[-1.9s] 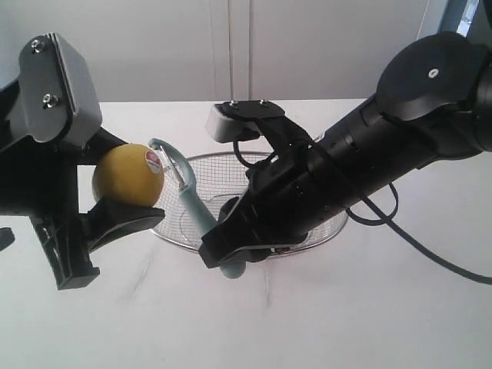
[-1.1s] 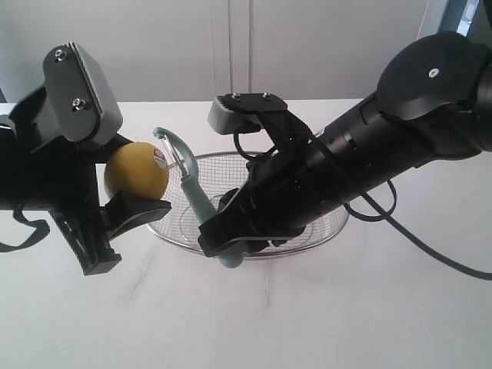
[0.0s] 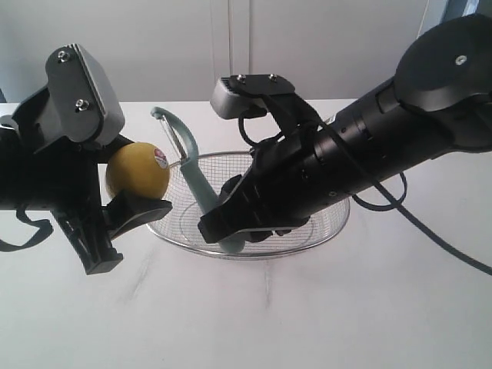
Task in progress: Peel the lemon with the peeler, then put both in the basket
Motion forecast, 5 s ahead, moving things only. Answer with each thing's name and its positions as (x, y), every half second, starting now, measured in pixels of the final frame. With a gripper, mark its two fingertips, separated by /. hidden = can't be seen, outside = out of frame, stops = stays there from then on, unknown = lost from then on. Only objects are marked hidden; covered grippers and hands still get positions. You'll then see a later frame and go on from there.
teal peeler: (198, 181) (208, 161) (218, 158) (206, 193) (194, 207) (196, 177) (202, 145) (207, 149) (209, 168) (202, 199) (193, 203)
robot's right gripper: (201, 235)/(221, 226) (216, 194)/(237, 183) (228, 199)/(248, 188) (205, 251)/(225, 240) (200, 264)/(220, 253) (200, 242)/(220, 230) (221, 171)/(244, 157) (223, 173)/(245, 158) (219, 222)/(239, 208) (213, 252)/(233, 240) (200, 251)/(221, 238)

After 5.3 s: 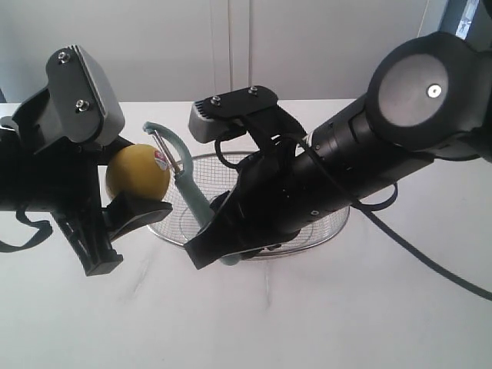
yellow lemon: (138, 174) (138, 174) (138, 174) (138, 174) (139, 176) (140, 178) (141, 179) (141, 179) (141, 181) stops
teal peeler: (191, 194) (194, 165) (234, 94) (253, 84) (267, 92) (290, 89) (294, 105) (288, 132) (284, 151) (282, 167) (284, 190)
robot's left gripper: (140, 157)/(170, 210) (140, 157)/(170, 210) (140, 157)/(170, 210) (140, 157)/(170, 209) (140, 161)/(169, 214) (143, 164)/(173, 215) (143, 164)/(173, 215) (143, 164)/(173, 215) (144, 165)/(174, 216) (145, 170)/(175, 220) (145, 170)/(175, 221)
robot's right gripper: (200, 248)/(221, 235) (201, 234)/(222, 221) (234, 161)/(257, 144) (257, 154)/(280, 138) (284, 157)/(307, 142) (312, 127)/(332, 116) (302, 176)/(318, 166) (297, 170)/(312, 163) (289, 183)/(304, 177) (287, 199)/(301, 194) (287, 221)/(301, 216)

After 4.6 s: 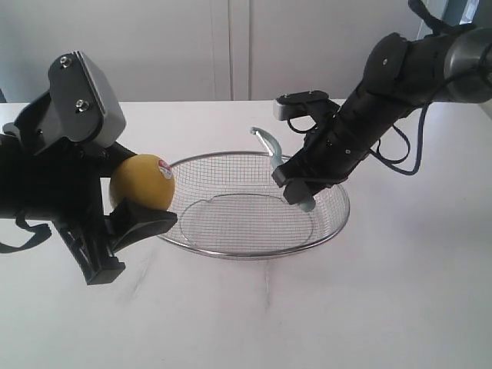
yellow lemon: (142, 184) (142, 184) (142, 184) (142, 184) (142, 184) (142, 184) (142, 184) (142, 184) (147, 154) (162, 144) (182, 159)
teal peeler: (282, 169) (284, 193) (284, 199) (285, 201) (276, 208) (267, 215) (264, 217) stops
robot's left gripper: (145, 170)/(175, 221) (145, 170)/(175, 221) (145, 170)/(175, 221) (145, 170)/(175, 221) (145, 170)/(175, 221) (145, 170)/(175, 221) (145, 170)/(175, 221) (145, 170)/(175, 221) (144, 162)/(176, 212) (188, 92)/(222, 125) (176, 163)/(207, 180)
robot's right gripper: (287, 200)/(301, 195) (288, 224)/(302, 219) (289, 230)/(303, 225) (289, 231)/(303, 226) (289, 232)/(303, 227) (286, 228)/(305, 221) (285, 158)/(302, 152) (323, 146)/(323, 146) (399, 177)/(399, 177) stops

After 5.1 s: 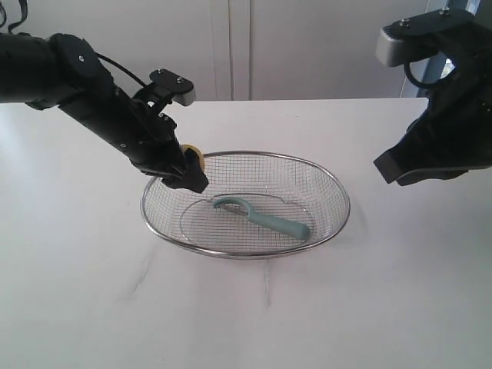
yellow lemon: (186, 162) (194, 185) (196, 194) (198, 199) (200, 206) (211, 204) stops
robot's left gripper: (178, 170)/(209, 186) (187, 194)/(219, 205) (192, 205)/(225, 212) (193, 202)/(224, 212) (193, 201)/(228, 213) (182, 146)/(215, 164) (87, 105)/(90, 107) (21, 161)/(23, 163) (21, 162)/(24, 164) (21, 161)/(24, 163) outside/(1, 148)
robot's right gripper: (396, 177)/(396, 177) (396, 177)/(396, 177) (395, 177)/(395, 177) (394, 176)/(394, 176) (394, 176)/(394, 176) (394, 176)/(394, 176) (413, 154)/(413, 153) (458, 123)/(458, 123) (458, 117)/(458, 117) stops

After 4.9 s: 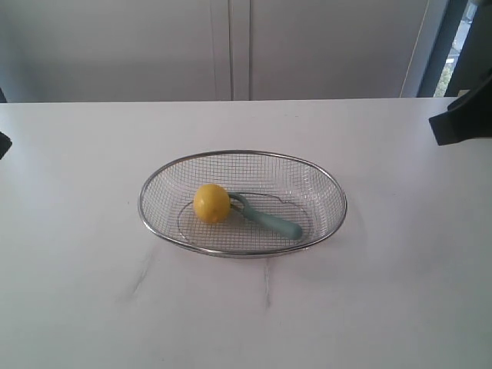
robot's left gripper: outside/(2, 148) outside (3, 242)/(7, 243) outside outside outside outside outside stops
robot's right gripper: (458, 117)/(458, 117) (458, 117)/(458, 117) (458, 117)/(458, 117) (458, 117)/(459, 117) (458, 117)/(459, 117) (458, 117)/(459, 117) (458, 117)/(459, 117) (458, 117)/(459, 117) (458, 117)/(459, 117) (481, 96)/(481, 96) outside

